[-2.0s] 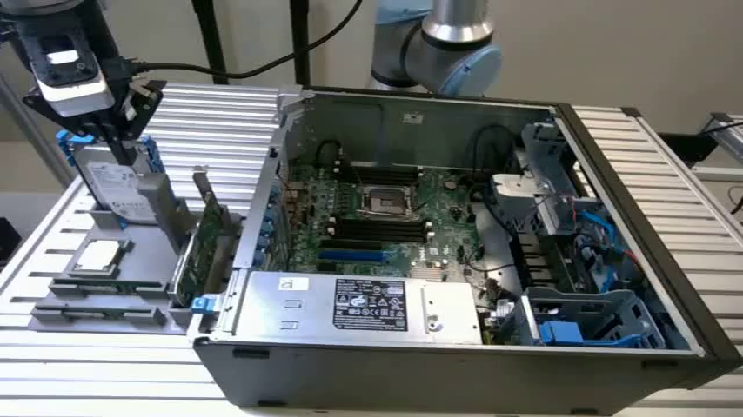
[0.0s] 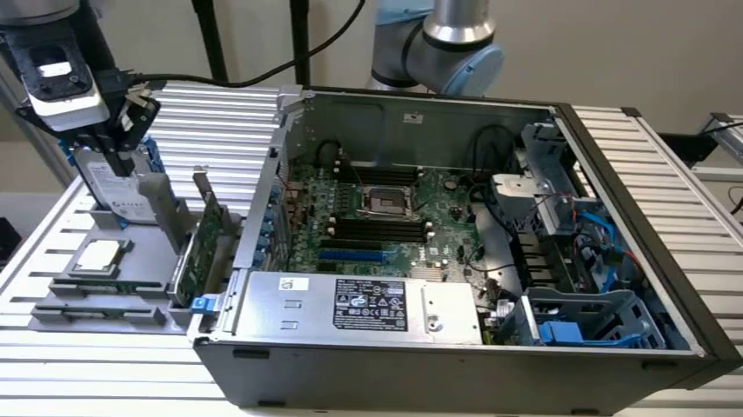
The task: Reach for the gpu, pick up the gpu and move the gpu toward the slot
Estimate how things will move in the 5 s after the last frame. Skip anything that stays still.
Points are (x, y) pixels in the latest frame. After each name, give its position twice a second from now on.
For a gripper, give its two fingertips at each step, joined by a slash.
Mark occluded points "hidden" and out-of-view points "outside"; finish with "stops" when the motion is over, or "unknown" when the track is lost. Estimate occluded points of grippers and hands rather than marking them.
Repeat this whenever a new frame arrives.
black two-finger gripper: (120, 175)/(127, 174) (134, 185)/(141, 184) (149, 195)/(156, 194) (166, 205)/(173, 204) (168, 208)/(175, 206) (169, 208)/(176, 207) (169, 208)/(176, 207) (166, 208)/(180, 206) (161, 207)/(185, 206) (157, 208)/(189, 207) (158, 213)/(189, 212)

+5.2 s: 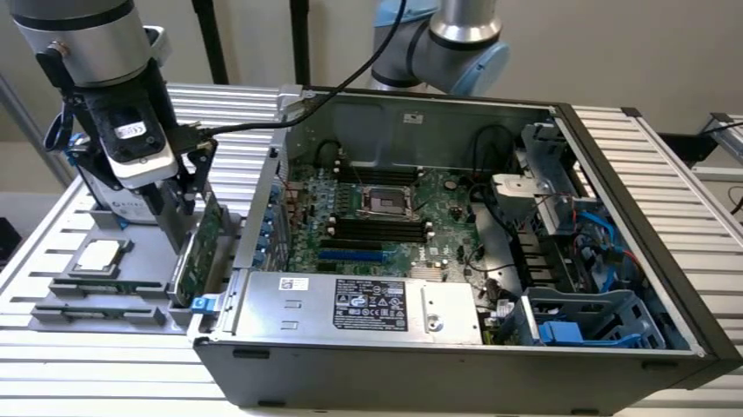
black two-finger gripper: (158, 215)/(189, 214) (160, 221)/(192, 220) (162, 227)/(194, 225) (164, 232)/(195, 230) (167, 237)/(198, 235) (170, 241)/(200, 239) (173, 245)/(203, 243) (176, 248)/(206, 246) stops

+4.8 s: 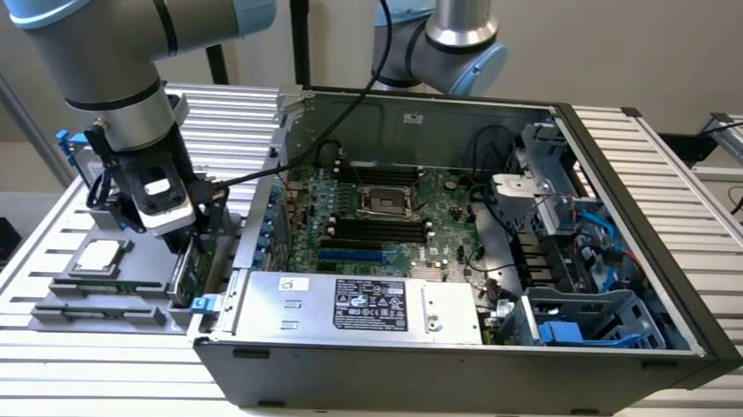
black two-finger gripper: (178, 251)/(207, 249) (181, 253)/(202, 251) (182, 253)/(202, 251) (182, 254)/(202, 251) (182, 254)/(202, 251) (182, 254)/(202, 251) (182, 254)/(202, 251) (183, 253)/(201, 251) (183, 253)/(200, 251) (182, 248)/(198, 247) (178, 241)/(195, 239)

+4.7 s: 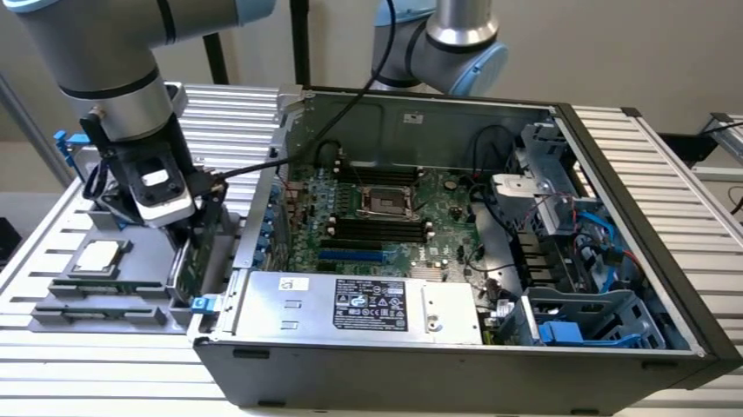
green graphics card: (192, 247) (188, 239) (184, 230) (179, 219) (181, 207) (191, 195) (201, 182) (212, 170) (231, 161) (251, 158) (273, 158)
black two-finger gripper: (181, 247)/(197, 246) (177, 237)/(194, 235) (172, 225)/(190, 224) (168, 213)/(186, 212) (169, 199)/(188, 198) (178, 185)/(198, 184) (187, 170)/(208, 169) (199, 155)/(219, 154) (218, 144)/(239, 143) (241, 139)/(262, 139) (265, 139)/(287, 139)

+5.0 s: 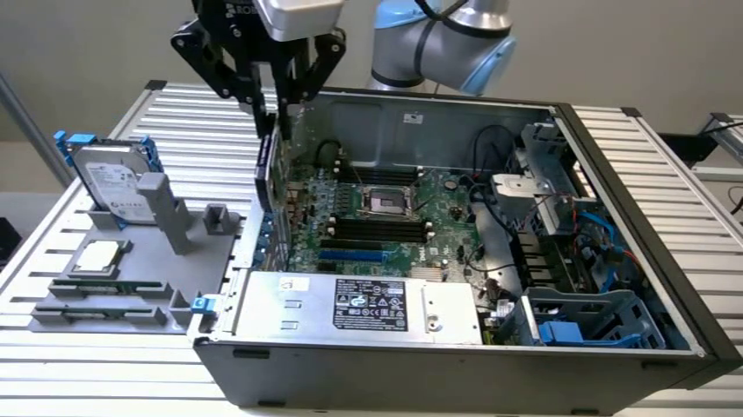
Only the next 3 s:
green graphics card: (273, 158) (297, 159) (320, 161) (346, 165) (369, 169) (391, 172) (407, 174)
black two-finger gripper: (265, 139)/(287, 139) (289, 142)/(311, 142) (313, 145)/(336, 146) (337, 149)/(359, 152) (359, 154)/(381, 157) (381, 158)/(402, 160) (398, 160)/(419, 162)

